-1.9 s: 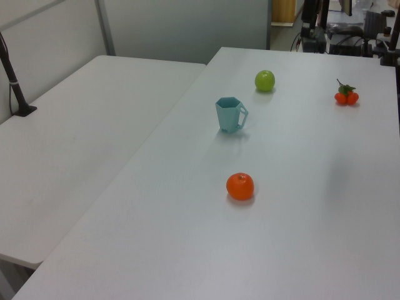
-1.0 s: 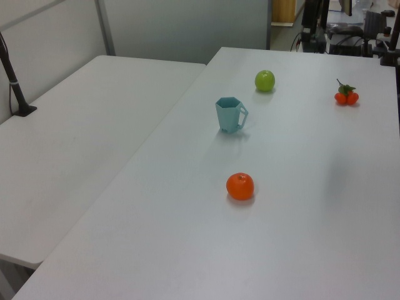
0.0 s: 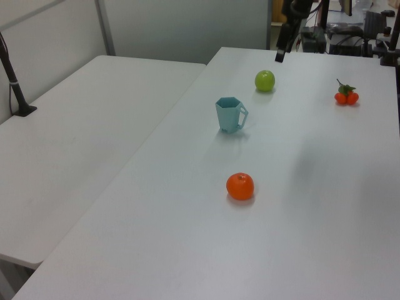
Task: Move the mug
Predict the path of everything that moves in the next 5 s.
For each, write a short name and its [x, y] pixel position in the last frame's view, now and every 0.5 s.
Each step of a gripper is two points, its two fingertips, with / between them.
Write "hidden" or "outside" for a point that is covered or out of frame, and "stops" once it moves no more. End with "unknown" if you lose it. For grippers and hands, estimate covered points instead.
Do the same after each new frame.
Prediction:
teal hexagonal mug: [231, 114] [231, 114] [231, 114] [231, 114] [231, 114] [231, 114] [231, 114] [231, 114] [228, 113] [226, 112] [225, 104]
gripper: [285, 53]/[278, 62] [274, 70]/[265, 80] [271, 86]/[262, 99] [261, 98]/[250, 112] [255, 108]/[244, 121] [251, 113]/[242, 125] [244, 115]/[238, 124] [244, 119]/[238, 126] [242, 121]/[239, 125] [242, 121]/[239, 125] [239, 115]/[236, 118]

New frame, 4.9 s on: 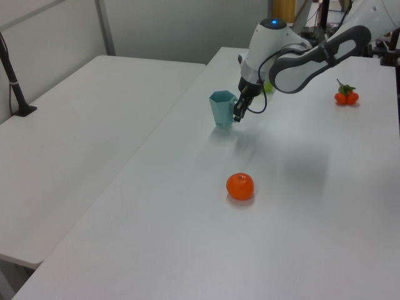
teal hexagonal mug: [224, 108] [226, 85] [254, 77] [283, 75] [310, 100] [314, 117] [312, 122] [316, 124] stops
gripper: [240, 117]/[237, 120] [242, 96]/[239, 99] [267, 71]/[264, 74] [304, 78]/[302, 81] [332, 101]/[332, 104] [334, 119]/[334, 123] [331, 125]/[331, 129] [332, 124]/[332, 130] [340, 117]/[340, 128] [337, 68]/[332, 79] [338, 37]/[331, 48]

